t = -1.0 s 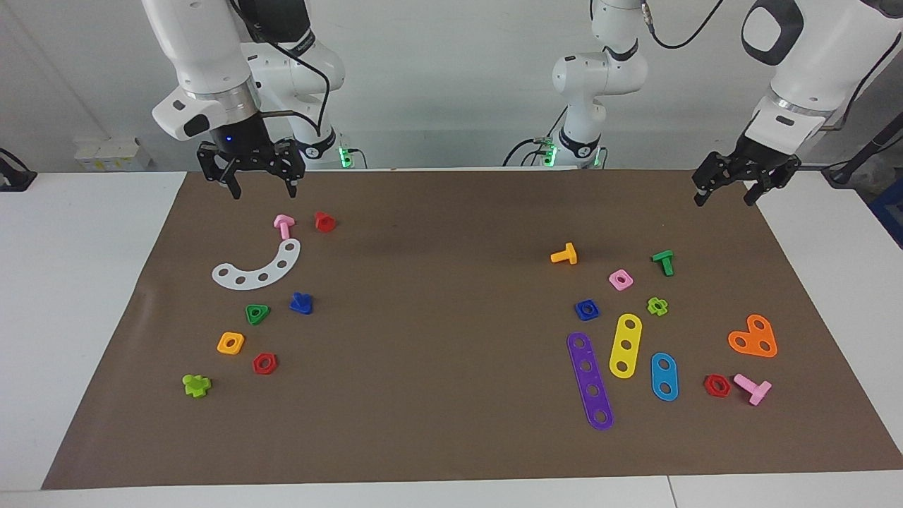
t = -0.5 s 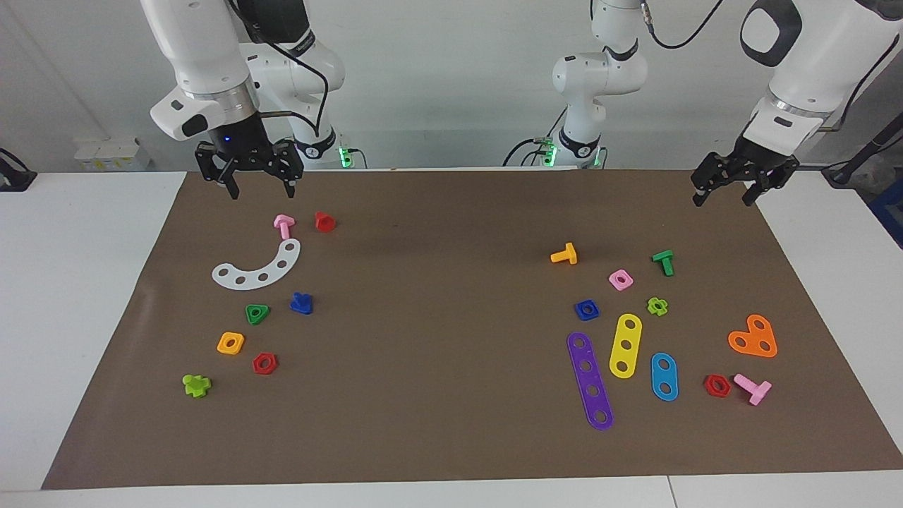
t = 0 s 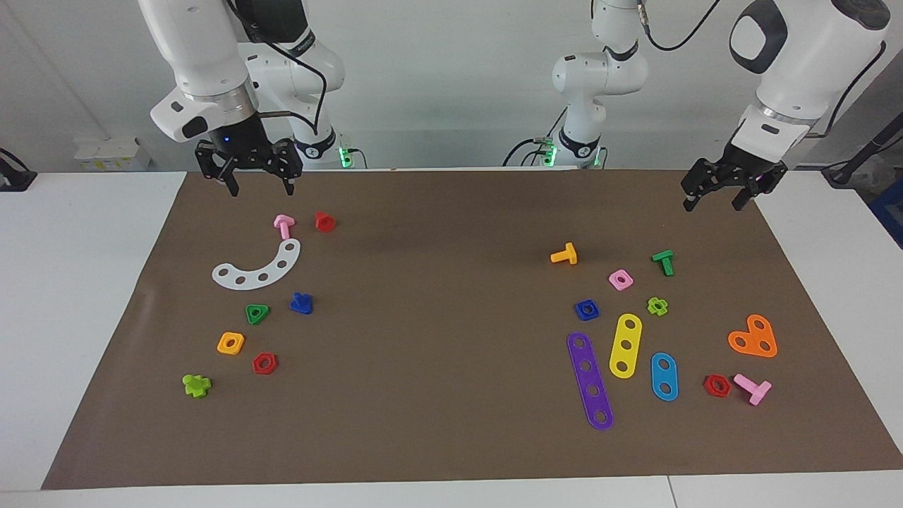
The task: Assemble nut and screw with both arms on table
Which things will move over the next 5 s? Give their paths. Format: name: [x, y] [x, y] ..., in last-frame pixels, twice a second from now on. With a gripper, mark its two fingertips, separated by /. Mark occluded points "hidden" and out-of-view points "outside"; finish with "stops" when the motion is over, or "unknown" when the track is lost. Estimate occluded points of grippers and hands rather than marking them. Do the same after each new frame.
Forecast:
blue toy screw: [302, 303] [302, 303] [302, 303] [302, 303] [302, 303] [302, 303] [302, 303] [314, 301] [372, 293] [423, 292] [441, 293]
blue square nut: [586, 309] [586, 309] [586, 309] [586, 309] [586, 309] [589, 309] [596, 306] [603, 302] [578, 303] [558, 306] [534, 310]
robot's left gripper: [692, 207]/[737, 206] [677, 221]/[722, 219] [632, 276]/[670, 270] [607, 298]/[639, 290] [589, 318]/[618, 311] [578, 318]/[603, 312] [584, 315]/[601, 312] [598, 306]/[618, 302] [566, 307]/[585, 302] [549, 312]/[568, 308] [522, 317]/[541, 312]
robot's right gripper: [237, 192]/[288, 192] [243, 217]/[290, 217] [257, 257]/[299, 256] [270, 290]/[307, 290] [283, 304]/[315, 304] [286, 305]/[314, 303] [291, 306]/[308, 304] [300, 305]/[308, 304] [361, 296]/[369, 296] [421, 292]/[429, 292] [440, 294]/[448, 294]

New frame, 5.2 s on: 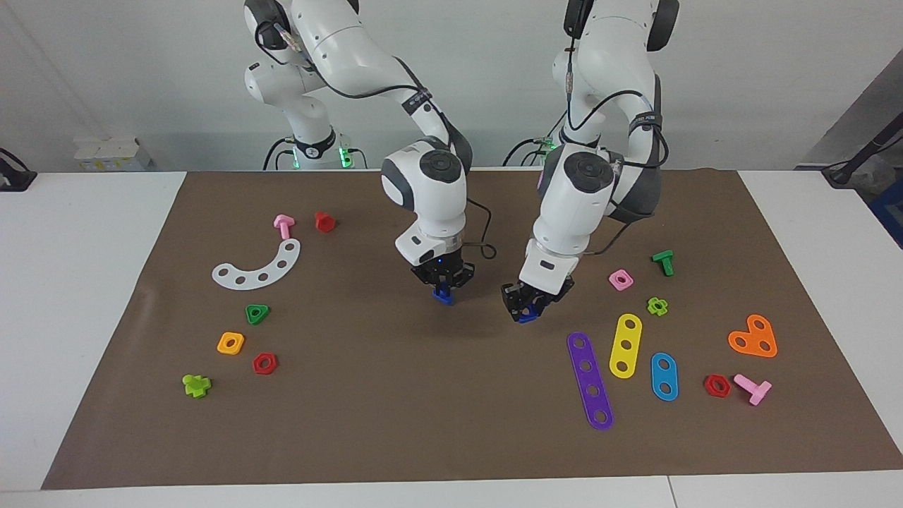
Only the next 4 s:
blue square nut: [526, 312] [512, 316] [474, 305] [451, 294] stops
robot's left gripper: [516, 319]/[535, 314] [505, 321]/[524, 317] [462, 314]/[482, 311] [436, 299]/[455, 297] [434, 295]/[453, 294] [437, 297]/[455, 295] [433, 297]/[461, 294] [512, 284]/[554, 279] [654, 231]/[696, 230]
robot's right gripper: [438, 294]/[447, 295] [403, 286]/[442, 292] [341, 261]/[385, 271] [270, 230]/[318, 238] [224, 215]/[274, 218] [217, 210]/[269, 210] [218, 211]/[270, 210] stops

